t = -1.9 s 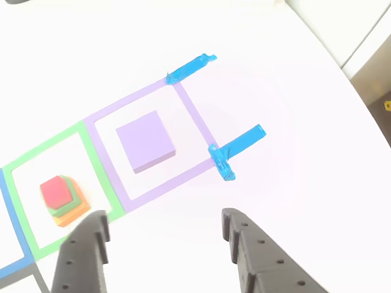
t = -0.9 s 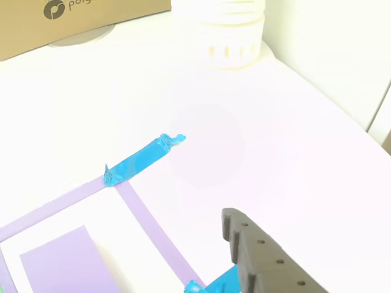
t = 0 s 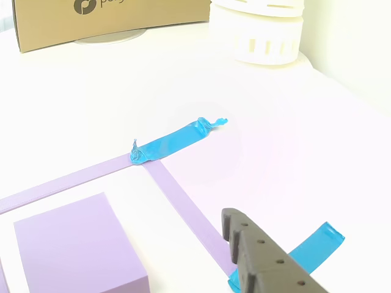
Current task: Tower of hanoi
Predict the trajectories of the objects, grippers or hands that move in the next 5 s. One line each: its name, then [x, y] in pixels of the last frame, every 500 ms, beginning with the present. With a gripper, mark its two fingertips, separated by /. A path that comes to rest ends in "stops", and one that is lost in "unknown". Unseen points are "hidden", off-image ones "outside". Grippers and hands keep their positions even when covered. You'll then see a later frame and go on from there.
purple block: [81, 253] [105, 240] [117, 225] [130, 226] [133, 224] [139, 222] [157, 220] stops
robot gripper: [0, 266]/[228, 209] [0, 264]/[228, 209] [0, 253]/[228, 209] [1, 236]/[228, 209] [24, 227]/[228, 209] [49, 219]/[228, 209] [81, 213]/[228, 209] stops

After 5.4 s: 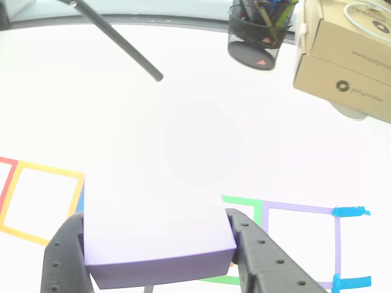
purple block: [157, 219] [157, 219] [157, 219] [157, 219] [157, 219] [157, 219] [147, 208] [156, 223] [134, 195] [100, 160] [67, 162]
red cube: hidden hidden hidden hidden hidden hidden hidden hidden hidden [249, 180] [181, 154]
green block: hidden hidden hidden [390, 287] hidden hidden hidden hidden hidden [239, 186] [177, 164]
robot gripper: [81, 213]/[228, 209] [81, 213]/[228, 209] [81, 213]/[228, 209] [81, 213]/[228, 209] [81, 213]/[228, 209] [81, 213]/[228, 209] [71, 214]/[228, 209] [15, 228]/[228, 209] [115, 217]/[228, 209] [181, 211]/[228, 209] [188, 212]/[228, 209]

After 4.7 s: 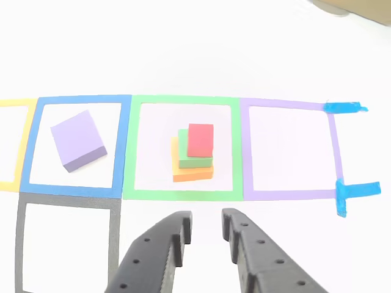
purple block: [79, 141] [59, 176] [1, 242] [0, 262] [0, 262] [0, 259] [0, 251] [1, 239] [4, 244] [29, 262] [103, 225]
red cube: [200, 140] [167, 164] [122, 223] [134, 241] [145, 241] [155, 237] [167, 234] [184, 231] [193, 230] stops
green block: [195, 149] [164, 173] [122, 239] [132, 260] [141, 261] [150, 258] [161, 255] [175, 252] [183, 260] [197, 283] [218, 249]
robot gripper: [188, 212]/[228, 209] [188, 212]/[228, 209] [70, 215]/[228, 209] [58, 216]/[228, 209] [60, 216]/[228, 209] [66, 215]/[228, 209] [85, 213]/[228, 209] [126, 210]/[228, 209] [157, 210]/[228, 209] stops

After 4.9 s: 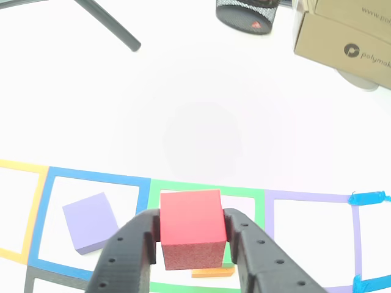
purple block: [91, 223] [150, 231] [156, 242] [166, 284] [173, 270] [181, 257] [186, 248] [186, 256] [150, 278] [103, 209] [75, 176]
red cube: [193, 230] [193, 230] [193, 230] [193, 230] [193, 230] [193, 230] [192, 232] [189, 245] hidden [77, 152] [70, 171]
green block: [211, 247] [246, 258] hidden hidden hidden hidden hidden hidden hidden [211, 174] [184, 181]
robot gripper: [157, 210]/[228, 209] [157, 210]/[228, 209] [157, 210]/[228, 209] [157, 210]/[228, 209] [157, 210]/[228, 209] [157, 210]/[228, 209] [146, 210]/[228, 209] [91, 212]/[228, 209] [139, 211]/[228, 209] [180, 211]/[228, 209] [188, 212]/[228, 209]

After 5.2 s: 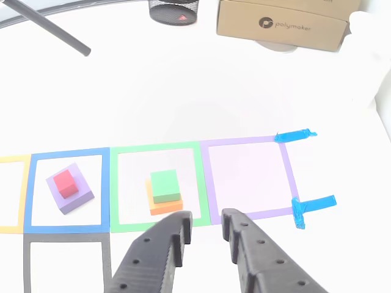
purple block: [70, 189] [25, 182] hidden hidden hidden hidden hidden hidden hidden [1, 227] [3, 247]
red cube: [66, 184] [17, 177] hidden hidden hidden hidden hidden hidden hidden hidden hidden
green block: [166, 186] [132, 167] [130, 184] [129, 202] [127, 220] [134, 239] [160, 226] [163, 223] [173, 222] [180, 222] [180, 222]
robot gripper: [188, 212]/[228, 209] [89, 212]/[228, 209] [71, 215]/[228, 209] [53, 219]/[228, 209] [35, 222]/[228, 209] [42, 220]/[228, 209] [60, 216]/[228, 209] [76, 214]/[228, 209] [106, 211]/[228, 209] [131, 209]/[228, 209] [131, 209]/[228, 209]

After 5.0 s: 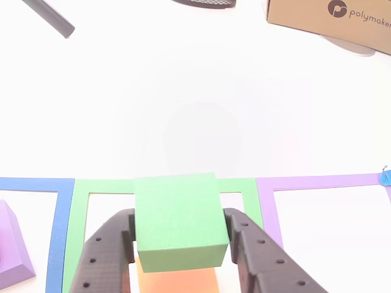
purple block: [3, 247] [4, 226] [10, 210] hidden hidden hidden hidden hidden hidden hidden [59, 155]
red cube: hidden [1, 222] [4, 209] hidden hidden hidden hidden hidden hidden hidden [52, 152]
green block: [180, 222] [180, 222] [180, 222] [180, 222] [180, 222] [180, 222] [180, 222] [177, 219] [164, 256] [203, 237] [280, 162]
robot gripper: [131, 209]/[228, 209] [131, 209]/[228, 209] [131, 209]/[228, 209] [131, 209]/[228, 209] [131, 209]/[228, 209] [131, 209]/[228, 209] [131, 209]/[228, 209] [94, 213]/[228, 209] [78, 214]/[228, 209] [122, 213]/[228, 209] [188, 212]/[228, 209]

